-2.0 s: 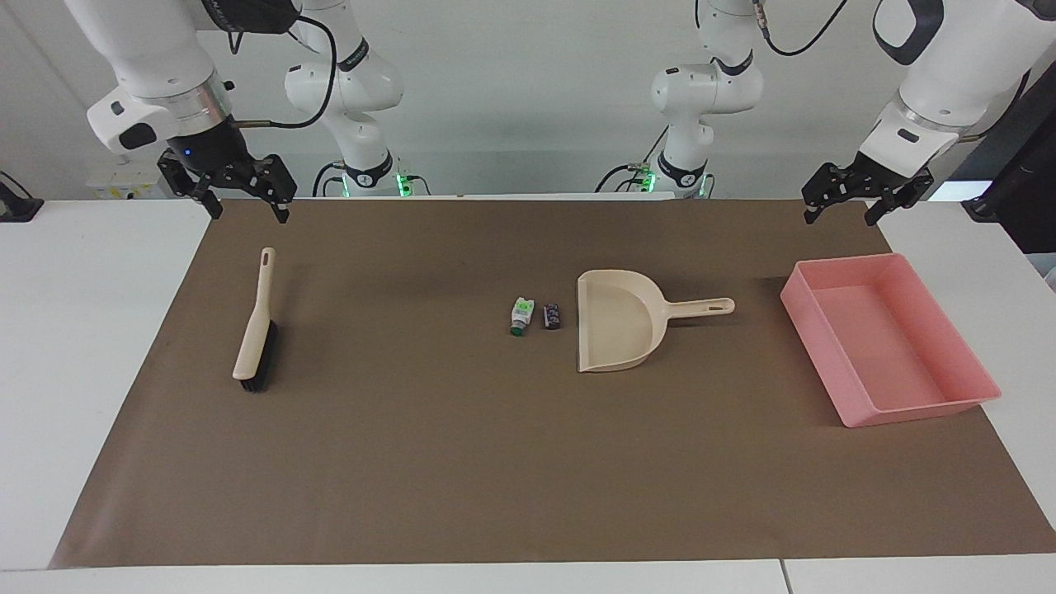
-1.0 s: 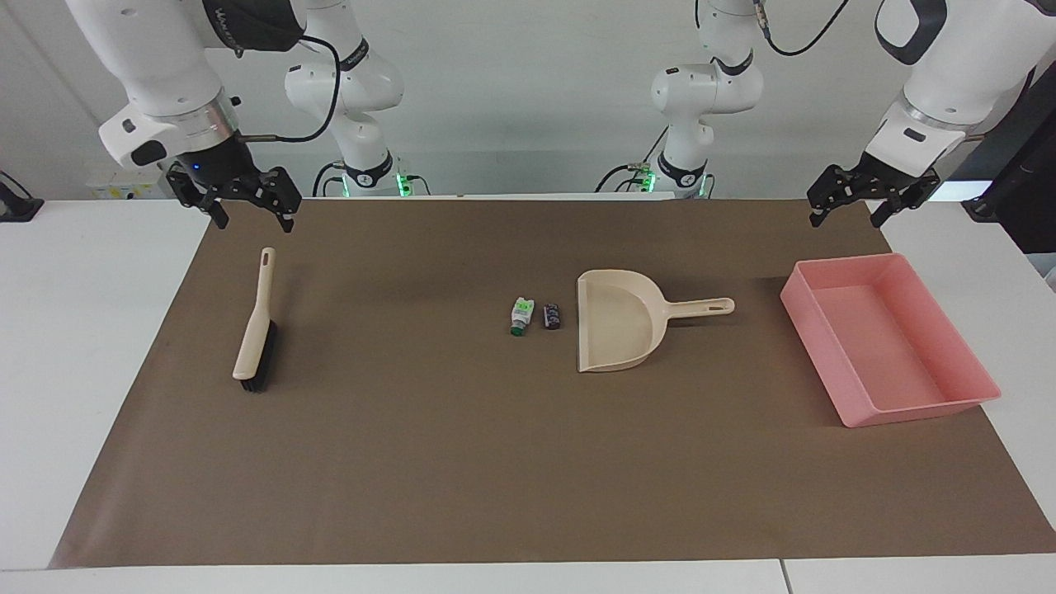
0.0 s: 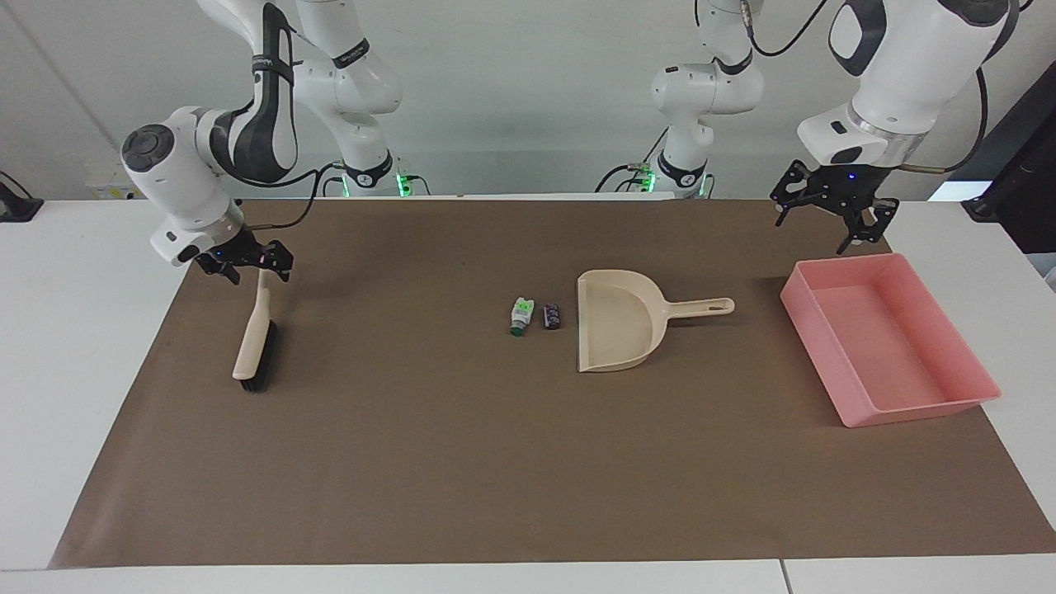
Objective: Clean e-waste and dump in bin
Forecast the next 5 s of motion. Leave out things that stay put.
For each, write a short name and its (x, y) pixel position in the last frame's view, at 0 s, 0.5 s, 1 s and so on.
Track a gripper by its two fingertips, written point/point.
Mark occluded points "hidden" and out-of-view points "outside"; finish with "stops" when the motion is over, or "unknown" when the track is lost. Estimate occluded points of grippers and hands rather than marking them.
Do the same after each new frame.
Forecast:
beige hand brush with black bristles: (256, 325) (256, 325) (256, 325) (257, 325) (266, 317) (339, 308) (434, 292) (461, 290) (490, 291) (542, 286) (585, 279)
green and grey push-button switch: (521, 315) (521, 315) (521, 315) (521, 315) (521, 315) (521, 315) (521, 315) (521, 315) (523, 314) hidden (624, 299)
small black capacitor: (551, 315) (551, 315) (551, 315) (551, 315) (551, 315) (551, 315) (551, 315) (551, 315) (551, 315) (576, 315) (617, 325)
robot's left gripper: (786, 222)/(842, 247) (771, 217)/(806, 255) (732, 247)/(754, 283) (701, 275)/(717, 310) (675, 286)/(690, 319) (673, 294)/(685, 321) (678, 303)/(683, 315) (693, 305)/(698, 317) (677, 301)/(680, 314) (668, 299)/(671, 312) (668, 298)/(671, 311)
robot's right gripper: (238, 281)/(284, 279) (243, 283)/(286, 282) (253, 286)/(281, 285) (263, 286)/(275, 286) (266, 276)/(278, 275) (326, 262)/(340, 261) (433, 245)/(445, 245) (459, 241)/(471, 242) (471, 250)/(482, 249) (514, 246)/(525, 243) (576, 231)/(587, 227)

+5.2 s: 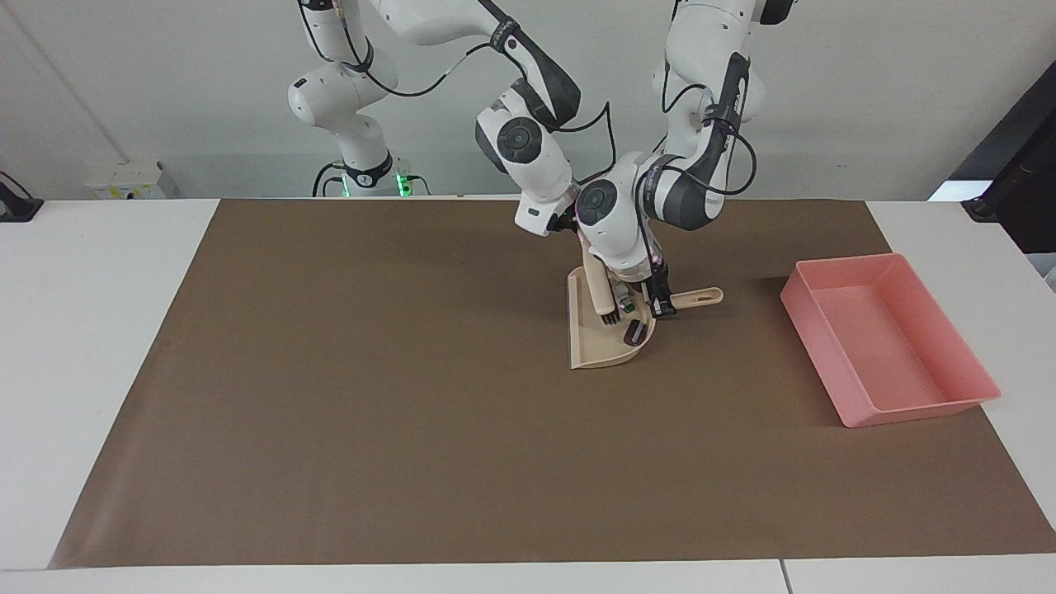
beige hand brush with black bristles: (597, 277) (559, 258) (416, 269) (317, 292) (276, 309) (265, 312) stops
beige dustpan: (622, 315) (624, 321) (650, 311) (731, 297) (846, 279) (915, 275) (944, 285) (946, 291) (952, 282) (942, 264) (856, 273)
green and grey push-button switch: (624, 299) (619, 302) (645, 291) (723, 277) (834, 260) (906, 252) (937, 258) (903, 279) (844, 307) (832, 318) hidden
small black capacitor: (634, 332) (612, 330) (666, 335) (749, 321) (869, 302) (940, 292) (964, 292) hidden hidden hidden hidden
robot's left gripper: (669, 299)/(672, 313) (671, 309)/(674, 322) (696, 303)/(700, 317) (784, 287)/(790, 302) (911, 258)/(922, 271) (987, 253)/(998, 267) (1025, 245)/(1036, 259) (1023, 244)/(1034, 258) (1024, 226)/(1035, 241) (1021, 205)/(1032, 220) (920, 242)/(927, 257)
robot's right gripper: (578, 230)/(588, 226) (542, 210)/(553, 207) (405, 217)/(418, 217) (308, 241)/(321, 241) (274, 272)/(286, 271) (263, 273)/(275, 272) (262, 273)/(274, 273) (264, 274)/(276, 274) (247, 275)/(284, 274) (223, 258)/(278, 258) (201, 206)/(262, 213)

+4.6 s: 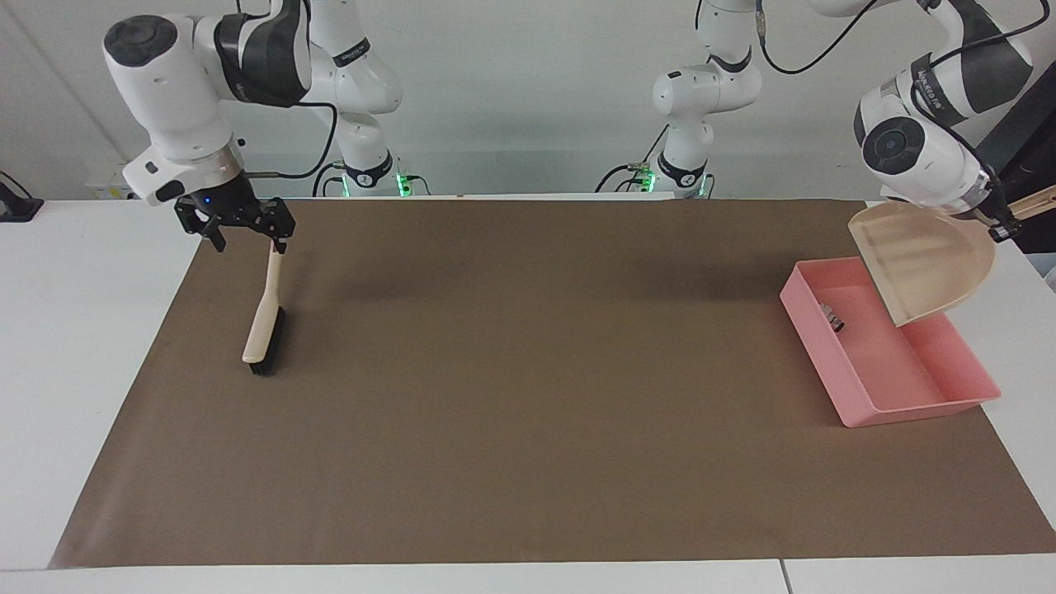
beige dustpan: (934, 257) (829, 278) (739, 297) (660, 313) (637, 314) (629, 312) stops
robot's left gripper: (1004, 209)/(1015, 224) (889, 251)/(895, 266) (781, 279)/(785, 293) (709, 299)/(712, 312) (684, 303)/(686, 316) (676, 300)/(677, 316) (706, 263)/(727, 297) (764, 248)/(806, 273) (800, 249)/(854, 253) (843, 236)/(896, 230) (850, 205)/(904, 201)
robot's right gripper: (222, 242)/(279, 246) (202, 210)/(262, 218) (202, 216)/(261, 224) (205, 212)/(263, 220) (211, 199)/(271, 205) (216, 204)/(276, 209) (216, 204)/(276, 209) (223, 207)/(284, 212) stops

